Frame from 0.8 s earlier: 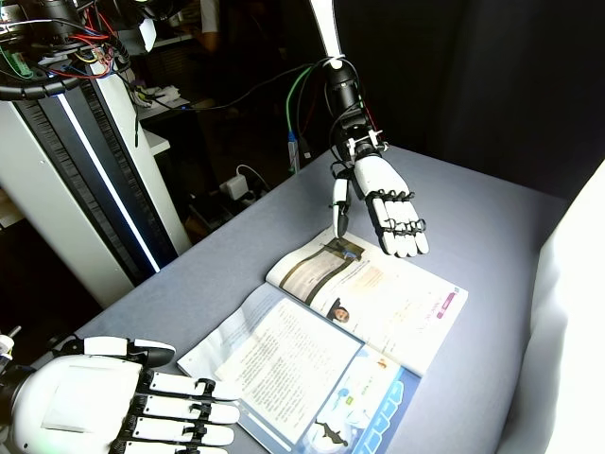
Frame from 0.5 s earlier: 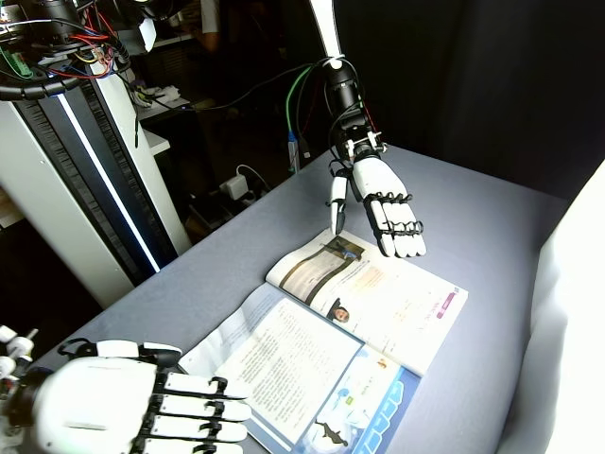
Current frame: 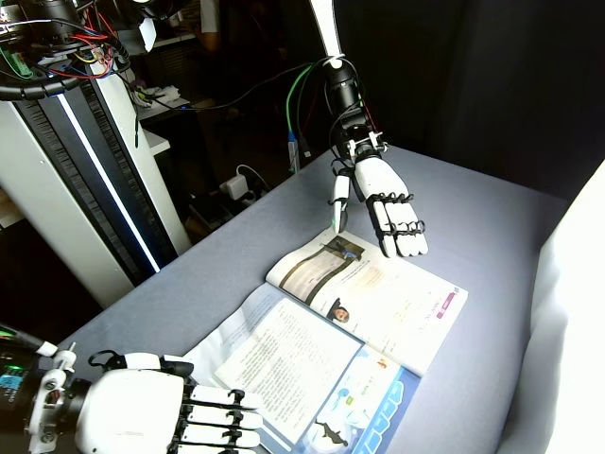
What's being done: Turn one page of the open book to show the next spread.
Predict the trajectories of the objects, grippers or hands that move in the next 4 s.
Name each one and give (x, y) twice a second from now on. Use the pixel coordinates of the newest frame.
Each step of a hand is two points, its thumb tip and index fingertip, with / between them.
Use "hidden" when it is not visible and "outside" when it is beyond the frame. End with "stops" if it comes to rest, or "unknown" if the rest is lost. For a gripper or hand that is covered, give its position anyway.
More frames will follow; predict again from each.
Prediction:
printed book page: (302, 376) (305, 372) (322, 358) (347, 319) (361, 289) (365, 288) (366, 296) stops
left robot hand: (194, 367)/(262, 401) (211, 360)/(277, 385) (242, 339)/(304, 355) (282, 285)/(340, 290) (289, 202)/(336, 186) (264, 178)/(316, 157) (233, 214)/(301, 205) (197, 289)/(270, 305) (150, 298)/(214, 308)
right robot hand: (338, 233)/(391, 255) (340, 228)/(394, 249) (339, 226)/(392, 248) (337, 228)/(385, 252) (337, 228)/(382, 251) (343, 218)/(394, 236) (351, 204)/(409, 215) (344, 200)/(409, 205) (344, 200)/(413, 197)

